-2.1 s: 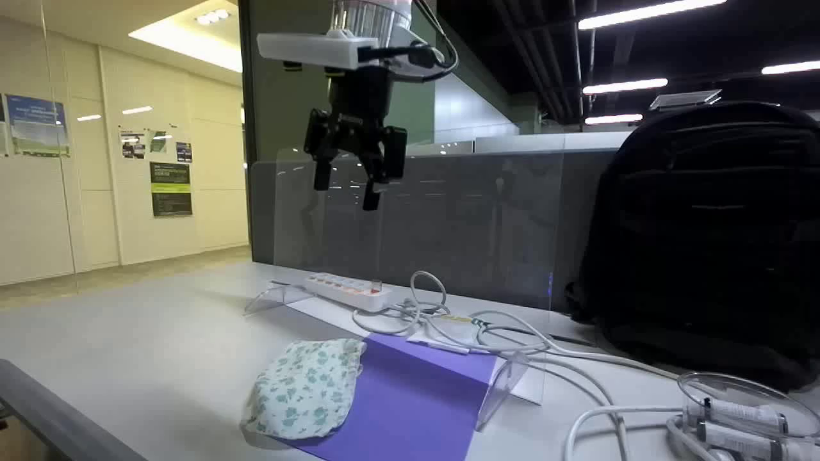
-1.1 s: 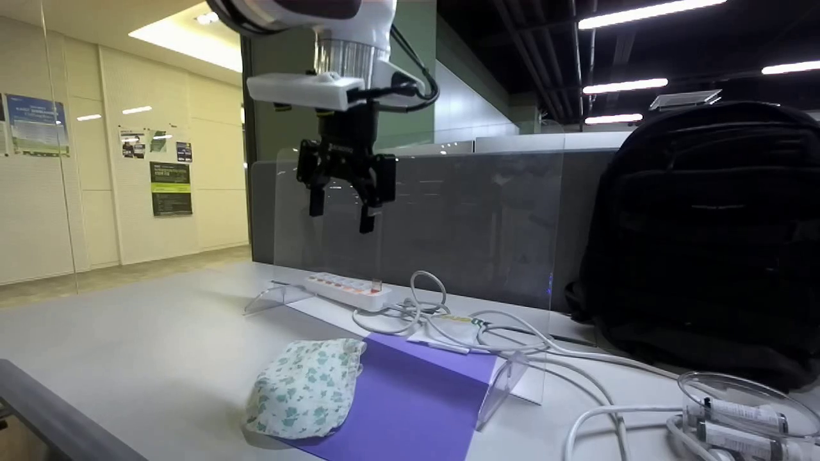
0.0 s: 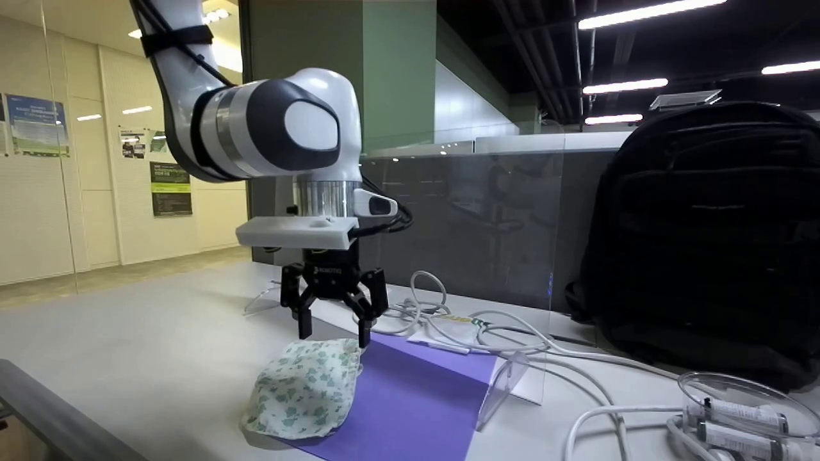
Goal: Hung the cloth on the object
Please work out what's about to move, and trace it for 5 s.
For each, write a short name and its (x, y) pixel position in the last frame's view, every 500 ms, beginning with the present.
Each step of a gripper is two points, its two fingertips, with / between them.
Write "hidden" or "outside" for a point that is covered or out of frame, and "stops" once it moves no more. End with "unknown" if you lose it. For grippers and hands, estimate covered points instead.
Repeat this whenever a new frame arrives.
white cloth with green print: (306, 388) (306, 388) (306, 388) (304, 389) (305, 378) (310, 350) (315, 311) (320, 269) (326, 218) (337, 168) (361, 130)
black two-finger gripper: (305, 338)/(363, 347) (283, 358)/(345, 366) (272, 381)/(319, 386) (279, 390)/(299, 393) (293, 362)/(299, 364) (301, 310)/(308, 311) (305, 255)/(311, 256) (311, 204)/(318, 205) (323, 162)/(329, 163) (342, 118)/(349, 118) (376, 84)/(383, 83)

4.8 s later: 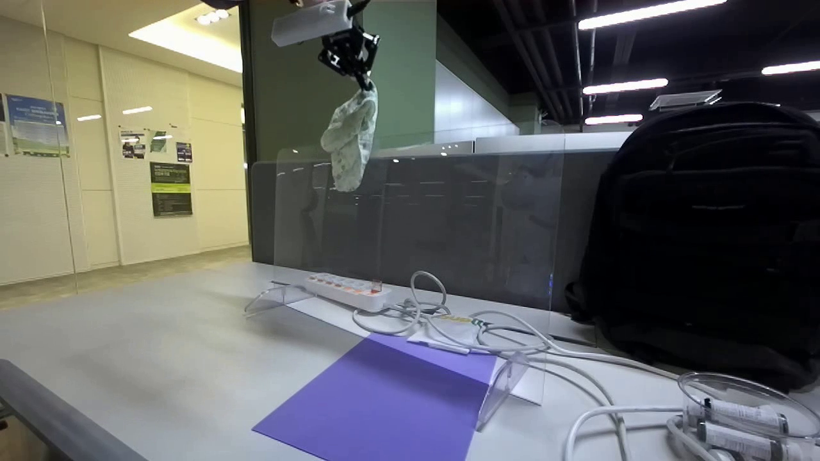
white cloth with green print: (350, 137) (377, 119) (366, 136) (352, 155) (338, 171) (324, 164) (317, 142) (318, 138) (319, 133) stops
black two-finger gripper: (364, 90)/(370, 88) (395, 76)/(401, 74) (375, 93)/(381, 91) (351, 111)/(357, 110) (327, 126)/(332, 126) (303, 121)/(308, 121) (294, 97)/(299, 97) (290, 96)/(295, 96) (294, 88)/(299, 89) (298, 81)/(304, 82) (300, 81)/(306, 83)

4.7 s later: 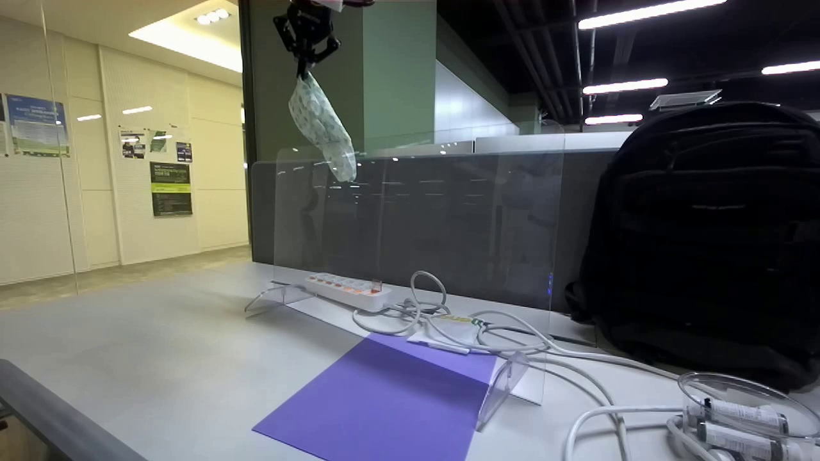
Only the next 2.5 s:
white cloth with green print: (322, 127) (322, 132) (323, 137) (324, 144) (324, 168) (324, 191)
black two-finger gripper: (300, 78)/(305, 79) (301, 83)/(306, 84) (302, 88)/(307, 89) (302, 92)/(308, 94) (293, 95)/(314, 102) (284, 97)/(319, 110)

